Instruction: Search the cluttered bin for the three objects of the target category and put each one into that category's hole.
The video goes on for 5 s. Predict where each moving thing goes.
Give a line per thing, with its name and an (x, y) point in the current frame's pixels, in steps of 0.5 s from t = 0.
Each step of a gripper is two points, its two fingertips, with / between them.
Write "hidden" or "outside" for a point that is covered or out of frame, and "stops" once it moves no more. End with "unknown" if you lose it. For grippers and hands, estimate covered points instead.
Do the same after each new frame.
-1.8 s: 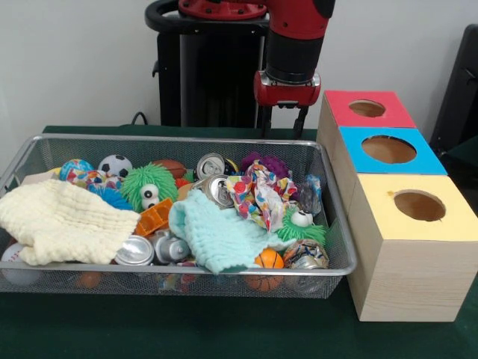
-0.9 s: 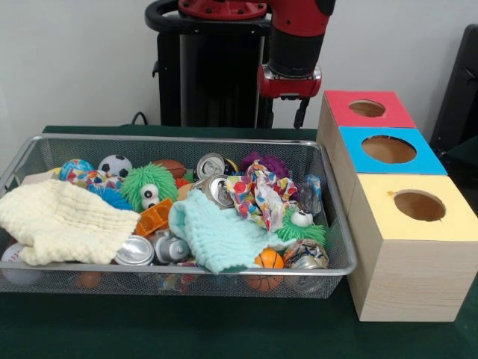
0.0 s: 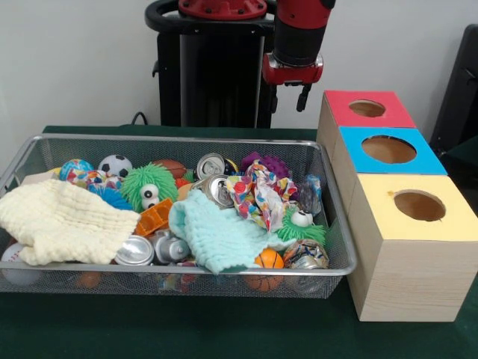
gripper: (294, 109)/(274, 111) (294, 112)/(274, 113) (296, 121)/(274, 122) (295, 129)/(273, 131) (290, 140)/(267, 141) (290, 145)/(267, 146) (291, 155)/(267, 156) (293, 163)/(269, 164) (301, 172)/(276, 173) (309, 184)/(283, 185) (310, 195)/(283, 197)

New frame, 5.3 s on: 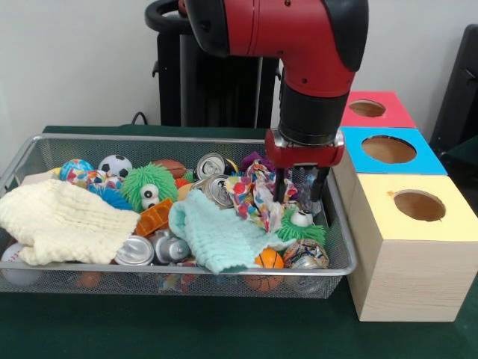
crumpled polka-dot paper: (261, 194) (263, 195) (264, 195) (264, 194) (264, 194) (263, 194) (262, 194) (262, 189) (263, 188) (262, 186) (260, 184)
gripper: (308, 200)/(281, 202) (309, 205)/(283, 207) (313, 203)/(288, 206) (316, 195)/(290, 198) (317, 194)/(290, 197) (313, 201)/(288, 204) (305, 197)/(281, 200) (297, 185)/(273, 188) (298, 184)/(274, 186) (296, 184)/(272, 186) (290, 181)/(266, 184)

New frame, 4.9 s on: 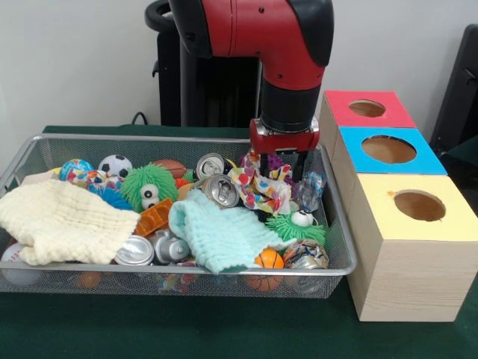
gripper: (290, 181)/(266, 183) (293, 181)/(269, 184) (295, 180)/(271, 182) (295, 178)/(271, 180) (292, 174)/(268, 176) (290, 173)/(266, 174) (294, 172)/(270, 174) (298, 171)/(275, 173) (300, 166)/(277, 169) (305, 160)/(283, 162) (307, 159)/(285, 161)

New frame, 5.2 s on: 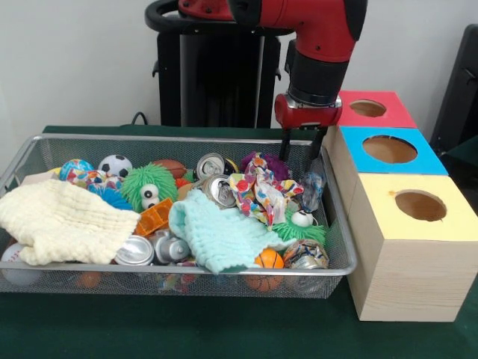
gripper: (307, 157)/(285, 159) (305, 156)/(284, 157) (300, 156)/(279, 158) (292, 163)/(271, 164) (291, 168)/(270, 170) (292, 173)/(271, 175) (293, 174)/(272, 176) (294, 175)/(273, 177) (294, 175)/(273, 176) (292, 171)/(275, 173) (283, 169)/(283, 169)

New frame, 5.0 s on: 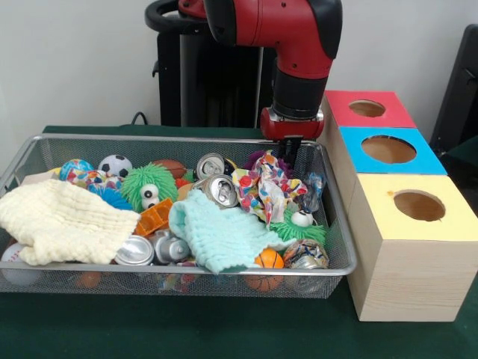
gripper: (283, 169)/(283, 169) (283, 169)/(283, 169) (283, 169)/(283, 169) (284, 168)/(284, 168) (287, 165)/(287, 165) (286, 163)/(286, 163) (287, 162)/(287, 162) (287, 163)/(287, 163) (287, 167)/(287, 167) (287, 175)/(287, 175) (288, 178)/(288, 178)

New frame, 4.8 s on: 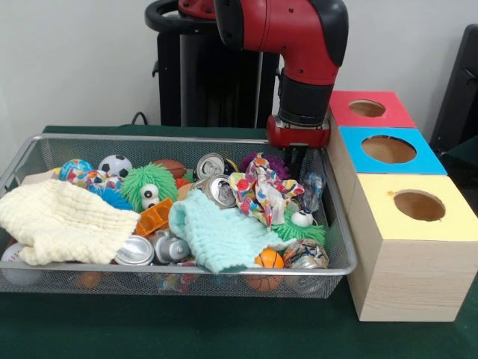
gripper: (288, 179)/(288, 179) (288, 173)/(288, 173) (289, 159)/(289, 159) (284, 151)/(284, 151) (275, 150)/(275, 150) (257, 149)/(257, 149) (257, 149)/(257, 149) (258, 148)/(258, 148) (262, 144)/(262, 144) (278, 133)/(278, 133) (294, 111)/(294, 111)

